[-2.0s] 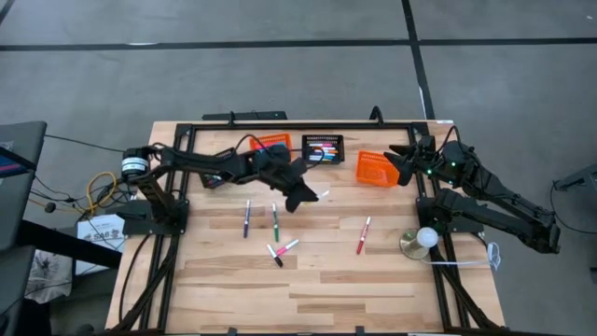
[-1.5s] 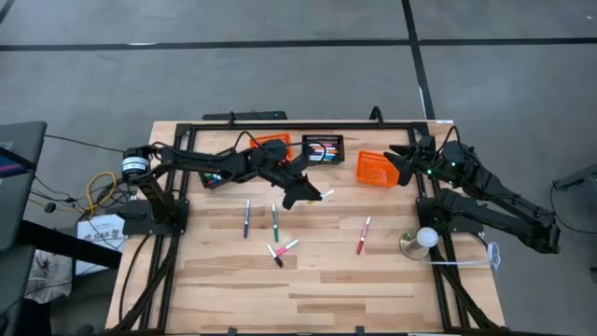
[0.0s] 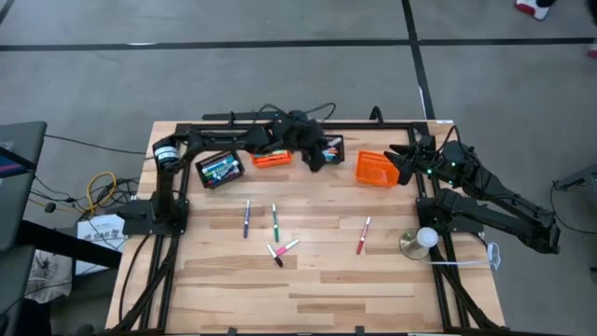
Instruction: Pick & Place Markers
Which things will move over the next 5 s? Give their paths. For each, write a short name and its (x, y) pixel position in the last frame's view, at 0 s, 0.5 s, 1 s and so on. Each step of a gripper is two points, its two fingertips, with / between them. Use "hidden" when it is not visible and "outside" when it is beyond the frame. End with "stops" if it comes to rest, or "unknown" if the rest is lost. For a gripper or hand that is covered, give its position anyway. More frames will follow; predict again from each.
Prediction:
robot's left gripper: (331, 146)/(332, 149) (325, 144)/(326, 147) (323, 146)/(324, 149) (320, 146)/(321, 148) (319, 145)/(322, 148) (322, 144)/(324, 148) (310, 184)/(313, 189) (297, 219)/(301, 223) (293, 239)/(297, 240) (283, 259)/(289, 258) (275, 253)/(281, 251)

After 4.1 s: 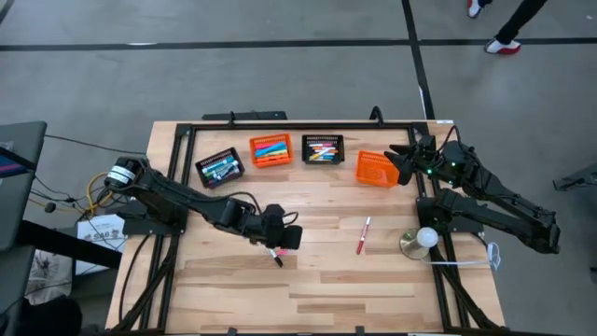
robot's left gripper: (292, 243)/(297, 243) (278, 261)/(284, 260) (276, 253)/(282, 251) (273, 256)/(279, 253) (268, 254)/(274, 251) (271, 252)/(277, 250) (270, 257)/(276, 255) (267, 255)/(273, 253) (267, 254)/(273, 252) (269, 254)/(275, 252) (273, 257)/(279, 254)

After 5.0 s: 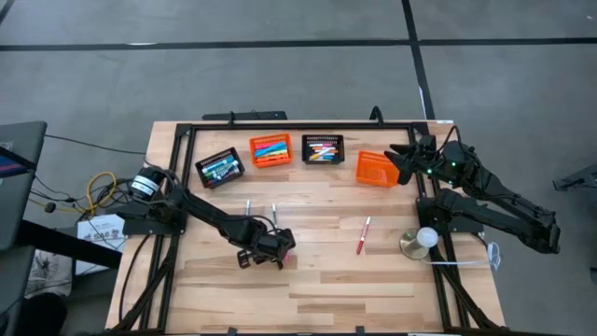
black-capped white marker: (277, 258) (275, 260) (274, 261) (274, 261) (272, 258) (273, 255) (283, 238) (311, 211) (315, 175) (314, 154) (317, 157)
robot's left gripper: (273, 257)/(279, 254) (272, 262)/(278, 259) (269, 259)/(272, 258) (269, 259)/(272, 258) (269, 255)/(271, 255) (271, 256)/(273, 255) (281, 237)/(283, 237) (314, 208)/(316, 209) (315, 175)/(317, 176) (314, 149)/(316, 150) (318, 156)/(319, 157)
robot's right gripper: (384, 152)/(389, 147) (386, 148)/(391, 144) (386, 148)/(391, 144) (386, 148)/(391, 143) (386, 148)/(391, 143) (386, 148)/(391, 143) (386, 148)/(391, 143) (386, 148)/(391, 144) (386, 148)/(391, 144) (389, 138)/(393, 134) (357, 148)/(358, 143)

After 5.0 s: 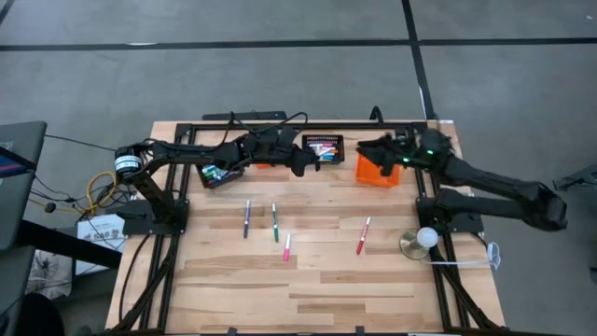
black-capped white marker: (317, 157) (317, 158) (318, 158) (318, 157) (319, 154) (320, 151) (326, 146) hidden hidden hidden hidden
robot's left gripper: (318, 156)/(319, 157) (318, 158)/(319, 159) (318, 157)/(320, 158) (319, 157)/(320, 158) (319, 156)/(320, 157) (318, 154)/(320, 156) (299, 155)/(303, 161) (277, 165)/(282, 168) stops
robot's right gripper: (357, 148)/(358, 143) (328, 148)/(330, 140) (316, 154)/(316, 146) (314, 153)/(315, 146) (314, 151)/(314, 149) (315, 147)/(315, 147) (323, 136)/(323, 136) (321, 137)/(321, 136) (316, 146)/(317, 146) (318, 153)/(318, 152) (318, 154)/(319, 151)

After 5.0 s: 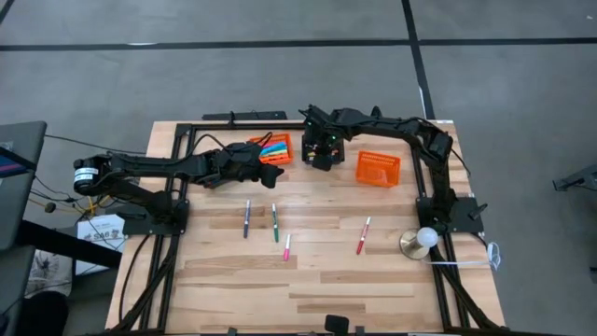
robot's left gripper: (278, 168)/(284, 171) (281, 178)/(286, 182) (282, 201)/(287, 206) (297, 219)/(302, 223) (296, 230)/(303, 232) (298, 214)/(304, 215) (309, 214)/(316, 216) (306, 220)/(315, 220) (286, 232)/(296, 232) (288, 239)/(298, 238) (289, 245)/(298, 245)
robot's right gripper: (318, 154)/(319, 151) (309, 143)/(311, 138) (321, 147)/(322, 142) (332, 171)/(333, 165) (349, 175)/(350, 169) (361, 184)/(361, 178) (364, 185)/(364, 179) (371, 182)/(371, 176) (384, 182)/(383, 177) stops

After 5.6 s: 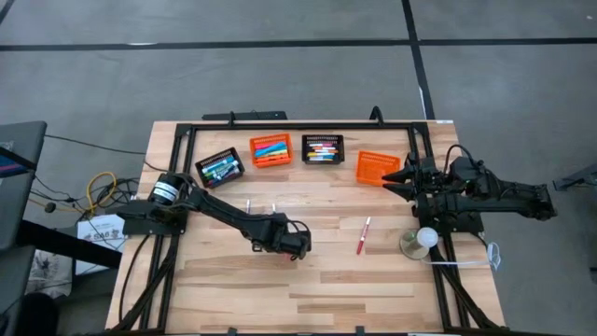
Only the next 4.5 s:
pink-capped white marker: (287, 247) (287, 247) (288, 246) (291, 244) (293, 241) (297, 235) (300, 227) hidden hidden (324, 142)
robot's left gripper: (284, 244)/(294, 244) (285, 246)/(295, 246) (285, 247)/(295, 247) (286, 246)/(293, 246) (293, 241)/(295, 241) (296, 235)/(298, 235) (303, 221)/(306, 221) (323, 185)/(325, 185) (324, 160)/(327, 160) (322, 139)/(324, 139)
robot's right gripper: (382, 185)/(381, 179) (383, 184)/(382, 179) (383, 184)/(382, 179) (383, 184)/(382, 179) (383, 184)/(382, 179) (383, 184)/(382, 179) (383, 184)/(382, 179) (383, 184)/(382, 178) (377, 175)/(377, 170) (368, 165)/(370, 160)

